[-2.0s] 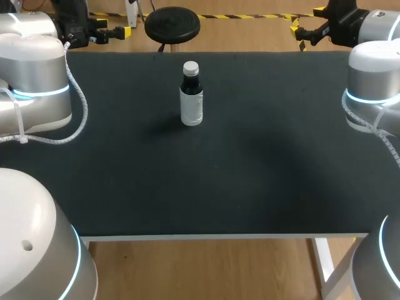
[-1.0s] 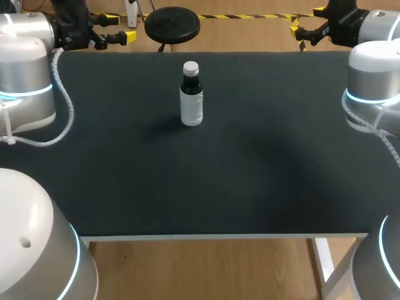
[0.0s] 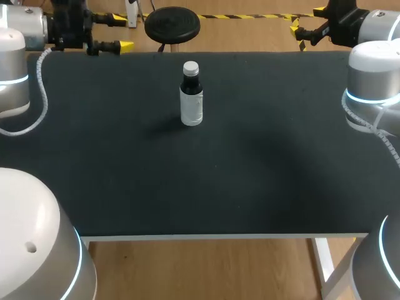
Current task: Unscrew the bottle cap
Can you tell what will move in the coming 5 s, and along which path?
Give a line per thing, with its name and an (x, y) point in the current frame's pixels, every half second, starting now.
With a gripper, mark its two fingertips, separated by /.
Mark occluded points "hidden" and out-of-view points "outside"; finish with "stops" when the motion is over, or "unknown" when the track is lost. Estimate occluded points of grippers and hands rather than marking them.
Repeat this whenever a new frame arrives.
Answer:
robot's left gripper: (127, 23)/(133, 43) (144, 48)/(146, 66) (163, 60)/(165, 79) (179, 62)/(180, 82) (185, 67)/(185, 86) (192, 69)/(192, 87) (195, 71)/(196, 88) (196, 71)/(196, 89) (197, 71)/(197, 90) (197, 75)/(197, 85) (197, 75)/(197, 84)

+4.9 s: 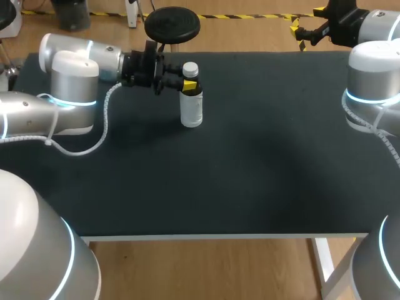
robot's right gripper: (290, 28)/(310, 13) (290, 28)/(310, 13) (290, 28)/(310, 13) (290, 28)/(310, 13) (287, 29)/(307, 13) (274, 37)/(286, 19) (268, 43)/(270, 23) (252, 50)/(245, 31) (243, 52)/(235, 33) (241, 53)/(235, 35) (232, 56)/(225, 37)

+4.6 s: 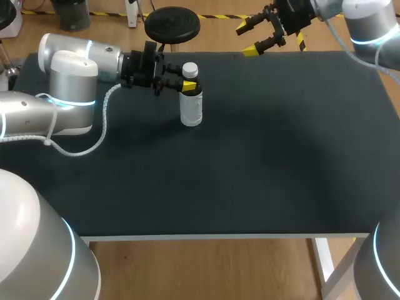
robot's right gripper: (241, 53)/(235, 35) (228, 59)/(221, 40) (212, 65)/(204, 46) (203, 68)/(195, 50) (196, 72)/(187, 53) (193, 76)/(183, 58) (190, 77)/(180, 59) (188, 76)/(180, 62) (188, 74)/(183, 66) (189, 74)/(182, 66) (186, 73)/(177, 66)

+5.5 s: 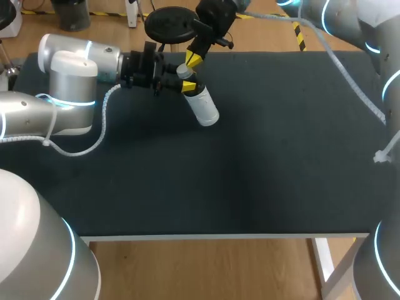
robot's right gripper: (187, 68)/(187, 68) (199, 67)/(182, 59) (190, 64)/(171, 54) (192, 63)/(178, 59) (194, 71)/(184, 62) (186, 78)/(182, 62) (182, 81)/(184, 62) (180, 82)/(183, 63) (178, 79)/(180, 64) (178, 75)/(180, 66) (182, 73)/(181, 65)

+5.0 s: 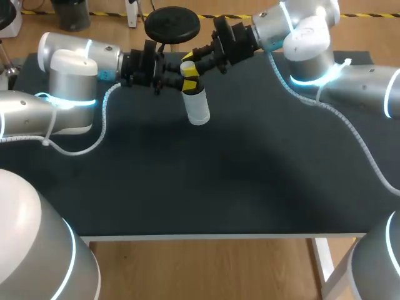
robot's right gripper: (182, 73)/(181, 65) (181, 73)/(177, 65) (186, 73)/(179, 65) (190, 73)/(182, 65) (192, 74)/(181, 67) (193, 75)/(182, 68) (200, 77)/(176, 63) (193, 76)/(172, 64) (194, 80)/(173, 67) (191, 86)/(175, 70) (186, 87)/(178, 68)

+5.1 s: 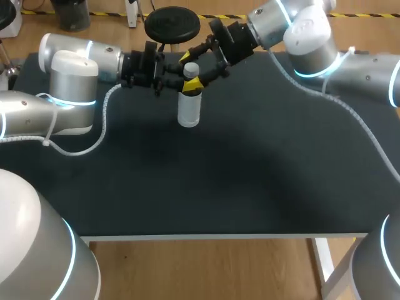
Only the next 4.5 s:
robot's right gripper: (186, 87)/(179, 67) (184, 85)/(183, 65) (184, 77)/(184, 68) (185, 77)/(182, 68) (187, 75)/(180, 67) (187, 75)/(177, 68) (190, 73)/(185, 70) (198, 69)/(175, 57) (200, 76)/(181, 62) (198, 77)/(186, 62)

